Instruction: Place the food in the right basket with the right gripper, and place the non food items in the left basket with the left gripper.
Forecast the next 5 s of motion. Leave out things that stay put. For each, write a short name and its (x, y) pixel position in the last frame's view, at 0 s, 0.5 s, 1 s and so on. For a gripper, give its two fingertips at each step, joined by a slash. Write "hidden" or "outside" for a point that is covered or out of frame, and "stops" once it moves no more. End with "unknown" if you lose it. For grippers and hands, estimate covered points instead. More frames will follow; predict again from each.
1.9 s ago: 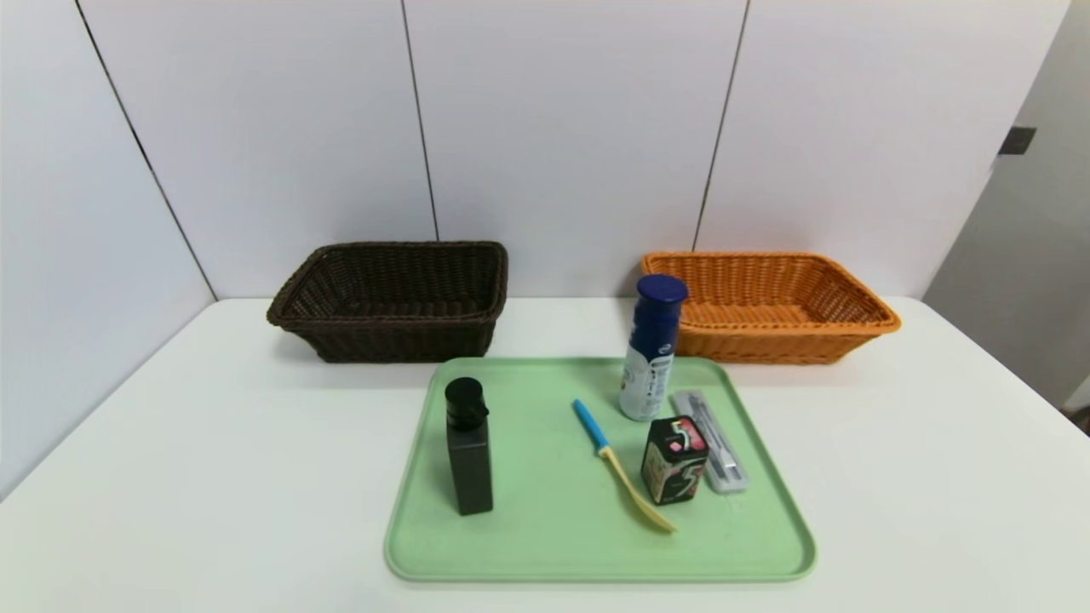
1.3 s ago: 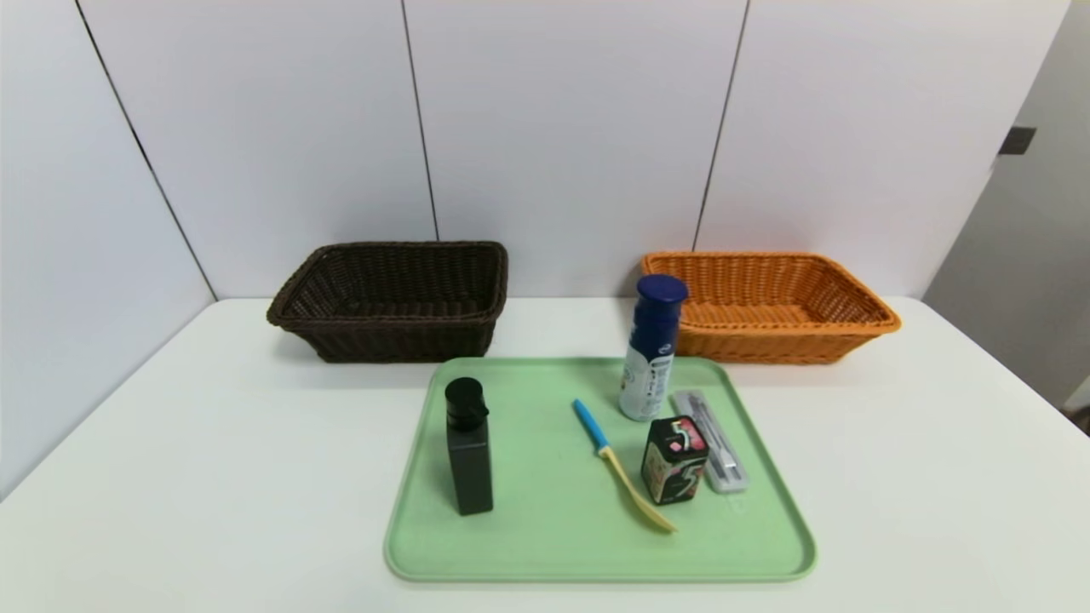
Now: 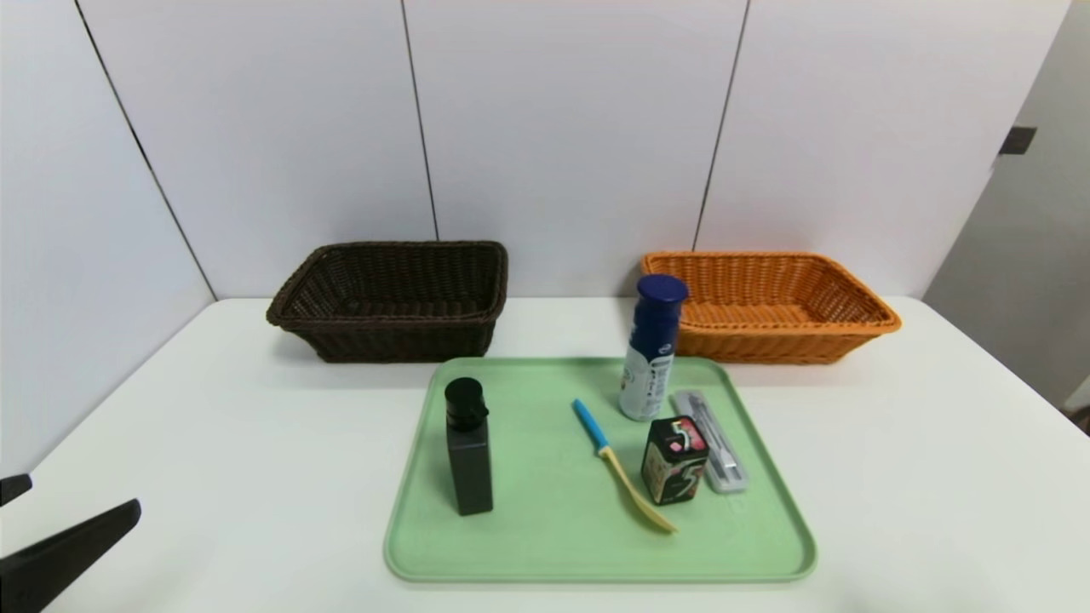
robot's left gripper: (11, 498)/(115, 518) (98, 403)/(193, 406) (180, 352)/(252, 355) (271, 378)/(292, 432) (331, 416)/(324, 509) (380, 409)/(372, 493) (403, 405)/(397, 479) (428, 397)/(422, 469) (446, 393)/(440, 466) (462, 398)/(457, 469) (472, 405)/(467, 476)
robot's right gripper: outside (1002, 398)/outside (924, 367)/(999, 339) (925, 368)/(999, 340) (935, 377)/(1008, 348) (939, 382)/(1010, 351) (938, 378)/(1010, 347) (939, 370)/(1011, 341) (942, 366)/(1015, 337) stops

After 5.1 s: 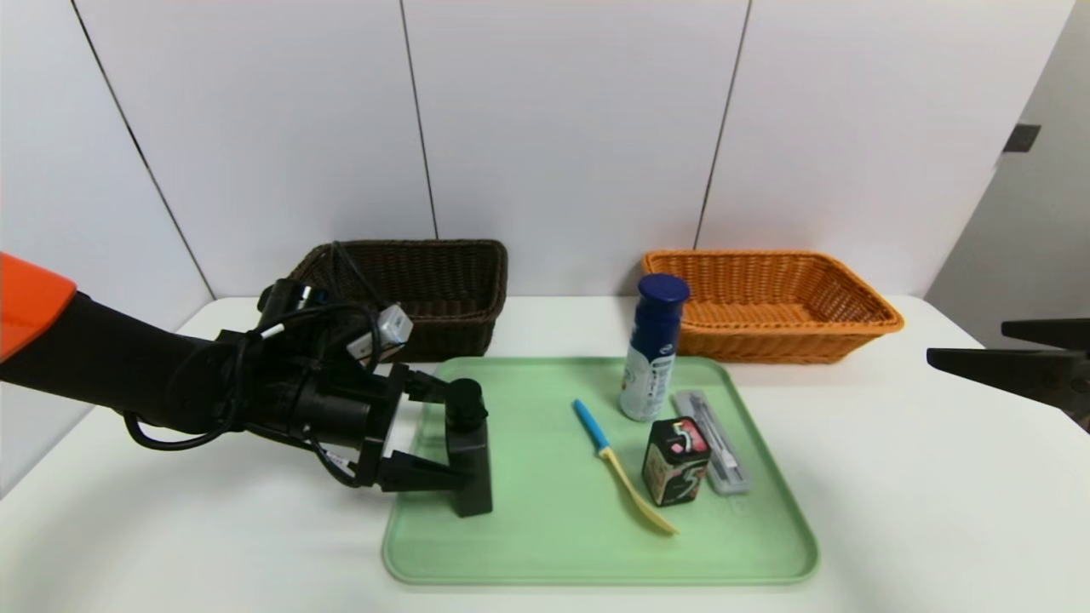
black square bottle: (468, 448) (468, 448) (466, 442) (454, 395) (427, 331) (387, 260) (366, 237) (372, 264) (376, 278) stops
robot's left gripper: (474, 406)/(469, 476) (494, 402)/(491, 473) (499, 414)/(497, 461) (495, 397)/(494, 441) (457, 262)/(476, 287) (387, 202)/(424, 214) (357, 223)/(396, 231) (366, 247)/(403, 252) (373, 264)/(409, 266) (374, 269)/(413, 271) (360, 250)/(411, 253)
robot's right gripper: (948, 362)/(1022, 334) (950, 360)/(1025, 333) (950, 361)/(1024, 334) (950, 361)/(1025, 334) (959, 360)/(1033, 334) (965, 364)/(1040, 337) (970, 367)/(1045, 340) stops

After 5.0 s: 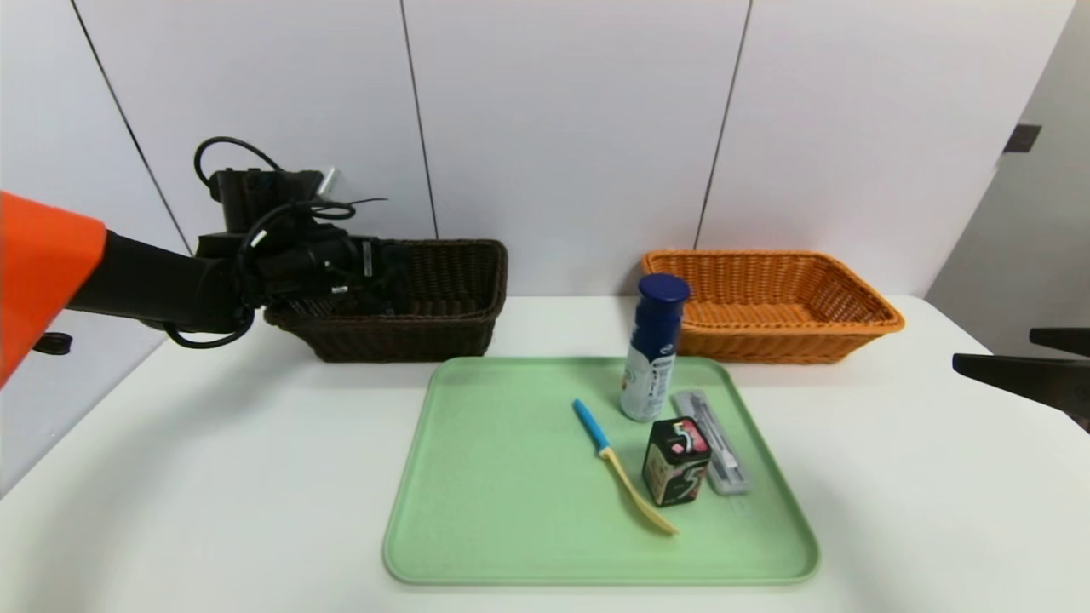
robot's left gripper: (360, 250)/(411, 253) (333, 201)/(394, 204) (350, 203)/(415, 199) (452, 244)/(526, 250) (495, 285)/(581, 294) (539, 309)/(620, 345) (565, 344)/(627, 417) (577, 374)/(605, 463) (580, 391)/(600, 477) (552, 379)/(607, 424) (540, 383)/(616, 409)
robot's right gripper: (974, 369)/(1050, 342) (982, 367)/(1058, 340) (984, 367)/(1061, 340) (982, 372)/(1059, 345) (977, 381)/(1054, 354) (970, 375)/(1046, 354) (965, 387)/(1040, 366) (957, 410)/(1032, 387) (952, 427)/(1028, 404) (948, 441)/(1023, 418) (944, 436)/(1020, 412)

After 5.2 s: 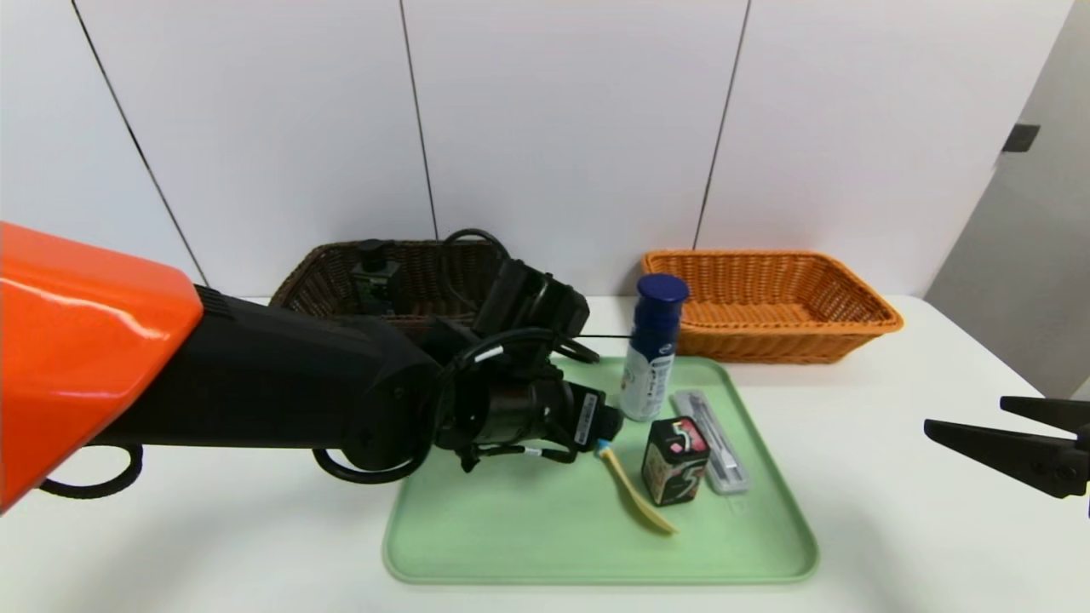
yellow spoon with blue handle: (622, 468) (622, 468) (622, 468) (611, 473) (594, 480) (558, 482) (501, 390) (439, 286) (416, 253) stops
robot's left gripper: (538, 393)/(618, 418) (548, 401)/(632, 428) (549, 419)/(630, 445) (551, 429)/(628, 453) (571, 440)/(601, 450) (575, 439)/(578, 440) (508, 353)/(511, 354) (459, 250)/(463, 250) (428, 219)/(431, 218) (423, 232)/(426, 231) (428, 227)/(431, 227)
robot's right gripper: (945, 436)/(1021, 412) (944, 442)/(1020, 418) (948, 444)/(1024, 423) (950, 444)/(1025, 422) (950, 442)/(1026, 421) (950, 441)/(1026, 420) (953, 439)/(1028, 418) (961, 436)/(1036, 413) stops

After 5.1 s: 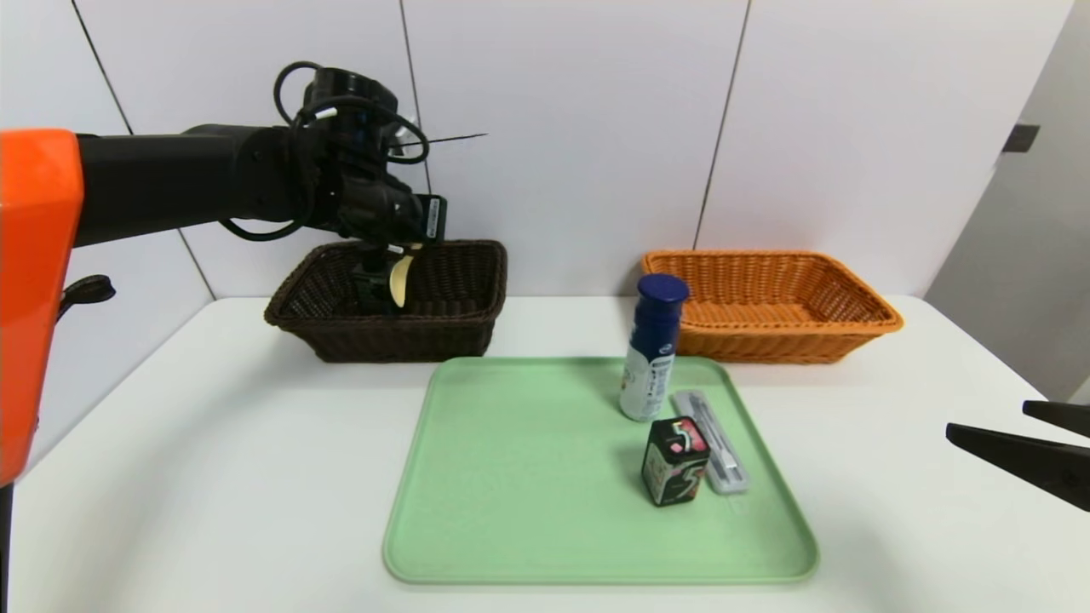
robot's left gripper: (429, 227)/(432, 227) (441, 230)/(444, 232) (451, 245)/(453, 247) (444, 248)/(466, 265) (429, 215)/(473, 241) (406, 192)/(470, 204) (398, 218)/(480, 222) (399, 331)/(491, 345) (346, 384)/(443, 406) (317, 398)/(416, 424) (309, 405)/(409, 432)
robot's right gripper: (968, 440)/(1043, 416) (967, 440)/(1042, 416) (966, 445)/(1041, 420) (968, 445)/(1043, 420) (972, 448)/(1047, 423) (974, 444)/(1050, 420) (981, 433)/(1058, 411) (979, 419)/(1056, 396) (902, 362)/(967, 334) (766, 358)/(829, 328) (654, 402)/(727, 366)

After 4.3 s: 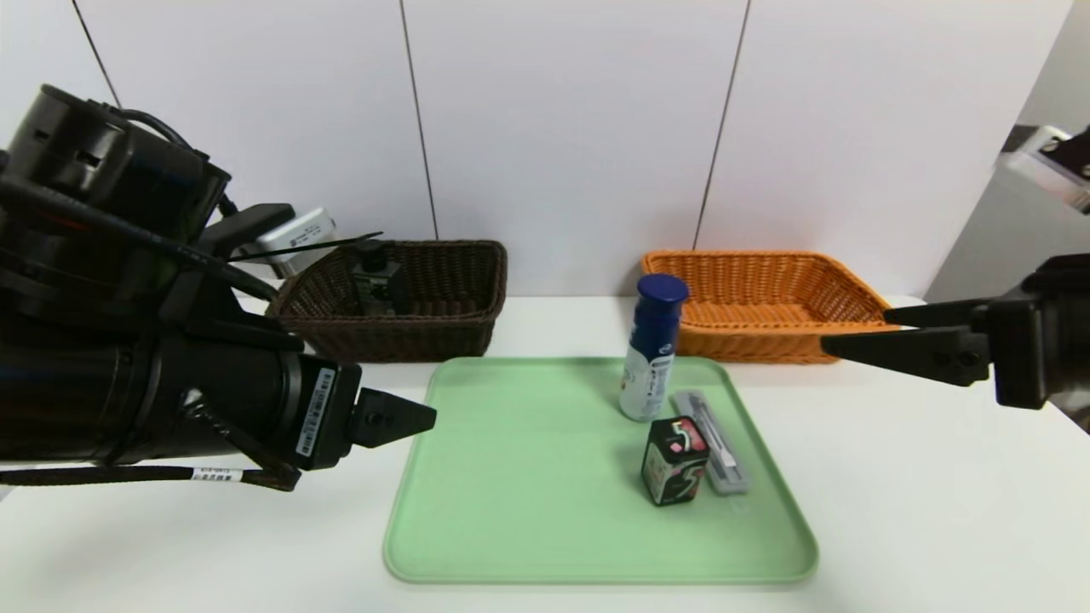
black and pink gum box: (674, 460) (674, 460) (674, 460) (674, 460) (674, 460) (674, 460) (670, 462) (681, 442) (712, 385) (745, 286) (757, 243)
robot's left gripper: (328, 390)/(427, 413) (312, 403)/(411, 430) stops
robot's right gripper: (832, 350)/(894, 321) (700, 392)/(767, 355) (635, 421)/(713, 386) (640, 446)/(721, 412) (629, 471)/(711, 437) (628, 476)/(709, 442) (655, 467)/(689, 453) (666, 448)/(700, 435) (706, 389)/(742, 375) (752, 267)/(790, 265) (771, 220)/(807, 223)

